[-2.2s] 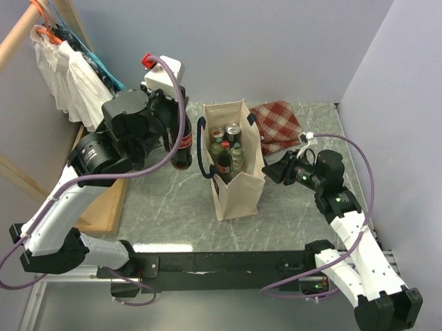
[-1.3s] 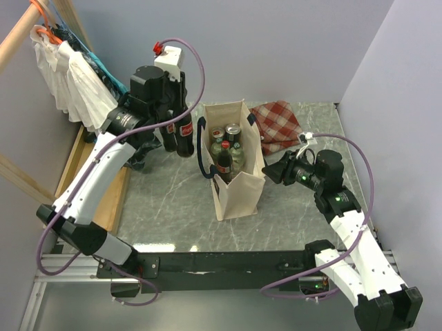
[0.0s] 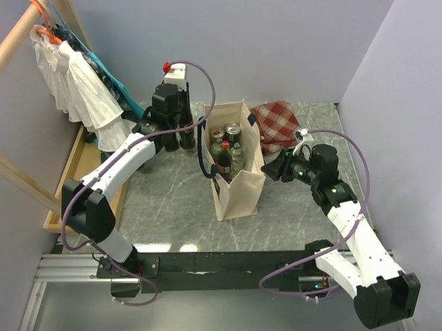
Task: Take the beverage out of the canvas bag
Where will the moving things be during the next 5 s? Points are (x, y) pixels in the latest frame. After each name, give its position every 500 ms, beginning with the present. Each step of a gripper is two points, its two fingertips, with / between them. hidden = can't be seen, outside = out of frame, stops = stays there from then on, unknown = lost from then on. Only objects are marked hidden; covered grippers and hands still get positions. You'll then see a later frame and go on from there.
robot's left gripper: (179, 94)/(187, 95) (181, 97)/(188, 98) (182, 96)/(190, 96) (183, 93)/(190, 94) (182, 93)/(190, 94) (178, 82)/(192, 82) (173, 74)/(190, 73) (163, 70)/(187, 67) (171, 73)/(198, 75) (186, 78)/(210, 87) (196, 88)/(215, 102)
robot's right gripper: (262, 167)/(268, 166) (261, 167)/(268, 166) (261, 167)/(268, 166) (261, 167)/(268, 166) (261, 167)/(268, 166) (261, 167)/(269, 166) (261, 166)/(270, 165) (262, 166)/(272, 165) (265, 168)/(276, 166) stops

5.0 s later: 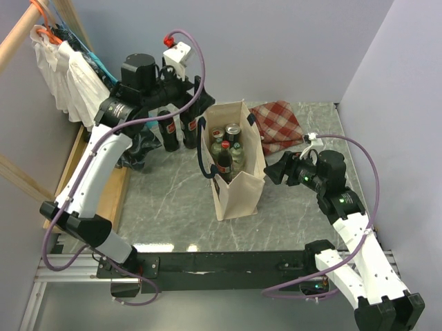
robot's left gripper: (195, 87)/(215, 101) (201, 105)/(218, 119) (211, 122)/(229, 136) (212, 125)/(231, 137) (217, 134)/(235, 147) (216, 140)/(233, 152) (218, 140)/(235, 151) (219, 141)/(236, 151) (220, 142)/(235, 150) stops

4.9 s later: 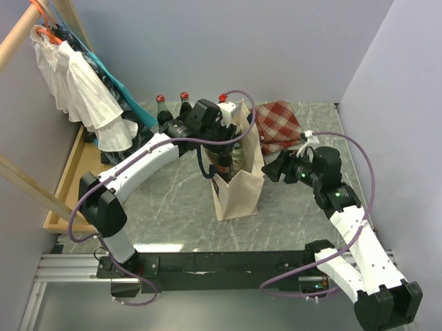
cola bottle with red cap: (224, 163) (224, 163) (224, 163) (224, 163) (224, 163) (223, 163) (223, 163) (223, 164) (224, 162) (224, 158) (224, 153)
robot's left gripper: (221, 145)/(232, 151) (223, 145)/(231, 149) (224, 144)/(230, 148) (223, 145)/(231, 149) (221, 144)/(231, 150) (222, 146)/(228, 149) (222, 147)/(228, 151) (222, 149)/(229, 152) (224, 143)/(230, 147) (225, 138)/(231, 142) (223, 132)/(230, 136)

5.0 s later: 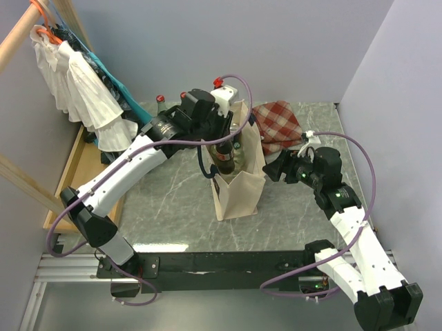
cola bottle with red cap: (224, 152) (226, 150) (220, 149) (217, 146) (214, 143) (209, 139) (203, 133) (192, 126) (174, 129) (169, 134) (174, 132)
robot's left gripper: (223, 132)/(230, 135) (223, 128)/(230, 132) (218, 124)/(225, 128) (213, 122)/(220, 126) (210, 120)/(217, 124) (204, 115)/(212, 120) (197, 108)/(206, 112) (187, 100)/(196, 104) (171, 95)/(181, 98) (166, 106)/(175, 108) (167, 108)/(175, 110)

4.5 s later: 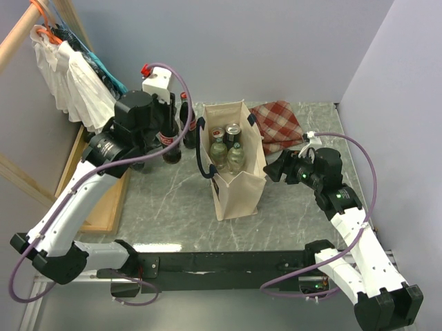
cola bottle with red cap: (169, 134) (174, 132) (181, 132) (185, 135) (186, 136) (188, 135) (190, 139) stops
robot's left gripper: (166, 106)/(175, 108) (167, 108)/(175, 110) (174, 109)/(181, 110) (179, 113)/(186, 113) (180, 115)/(187, 116) (181, 114)/(188, 115) (184, 119)/(191, 120) (190, 120)/(197, 122) (189, 119)/(196, 121) stops

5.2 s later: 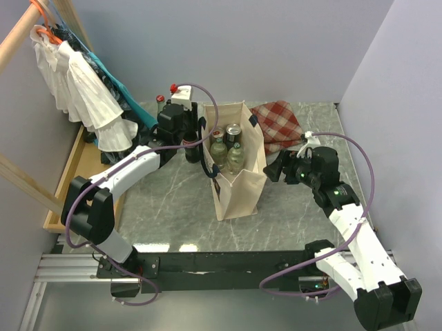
robot's left gripper: (184, 114)/(196, 115) (182, 111)/(196, 113) (177, 106)/(194, 108) (172, 102)/(192, 104) (172, 106)/(196, 109) (175, 107)/(200, 112) (184, 103)/(207, 110) (194, 112)/(215, 118) (208, 111)/(227, 121) (213, 122)/(232, 132) (222, 126)/(239, 137)
robot's right gripper: (265, 169)/(283, 169) (264, 168)/(282, 169) (264, 168)/(282, 169) (265, 168)/(283, 169) (267, 169)/(285, 169) (267, 170)/(286, 170) (271, 152)/(291, 151) (252, 159)/(271, 158) (256, 178)/(275, 176) (255, 187)/(274, 186) (256, 193)/(275, 192)

